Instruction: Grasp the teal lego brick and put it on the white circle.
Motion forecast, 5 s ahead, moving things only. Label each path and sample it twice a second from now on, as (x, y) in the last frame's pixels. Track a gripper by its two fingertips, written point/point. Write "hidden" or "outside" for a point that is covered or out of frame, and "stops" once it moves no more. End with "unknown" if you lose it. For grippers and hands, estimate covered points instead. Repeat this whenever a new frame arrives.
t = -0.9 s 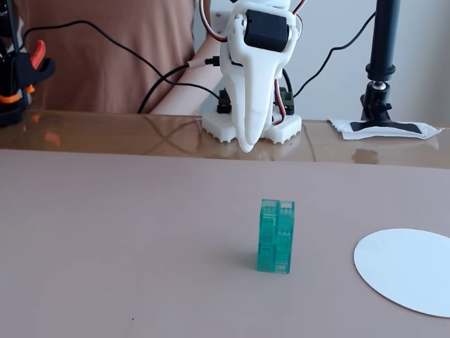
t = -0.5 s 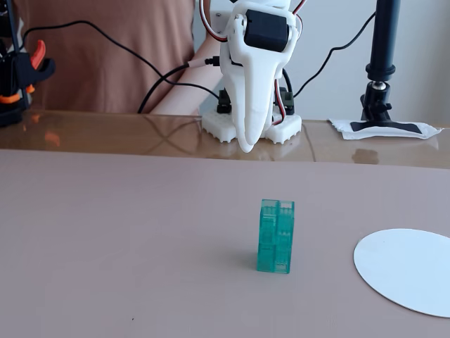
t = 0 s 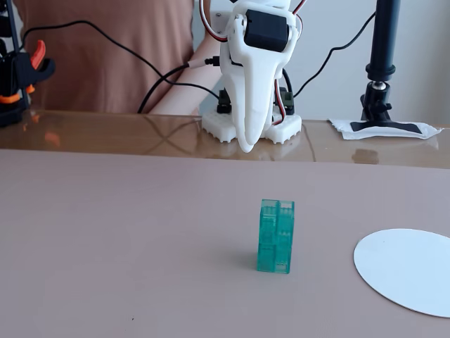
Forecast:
translucent teal lego brick: (276, 236) (276, 236) (276, 236) (276, 236) (276, 236) (276, 236) (276, 236) (273, 233) (281, 221) (349, 149) (428, 163)
white robot gripper: (246, 151)/(250, 144) (246, 151)/(250, 144) (247, 151)/(252, 144) (252, 146)/(258, 139) (259, 123)/(265, 115) (264, 170)/(270, 165) (265, 194)/(301, 208) (262, 229)/(285, 246) (270, 225)/(288, 242) (334, 153)/(361, 167) (414, 171)/(436, 181)

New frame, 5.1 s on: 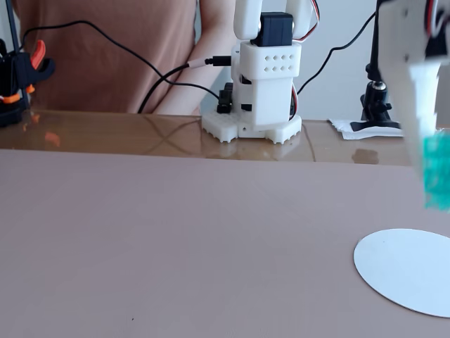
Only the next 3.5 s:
translucent teal lego brick: (444, 171) (418, 230) (423, 238) (425, 241) stops
white robot gripper: (430, 180)/(449, 189) (401, 234)/(437, 252) (407, 224)/(446, 235) (441, 155)/(449, 151) (345, 27)/(364, 14) outside outside (248, 152)/(252, 144)

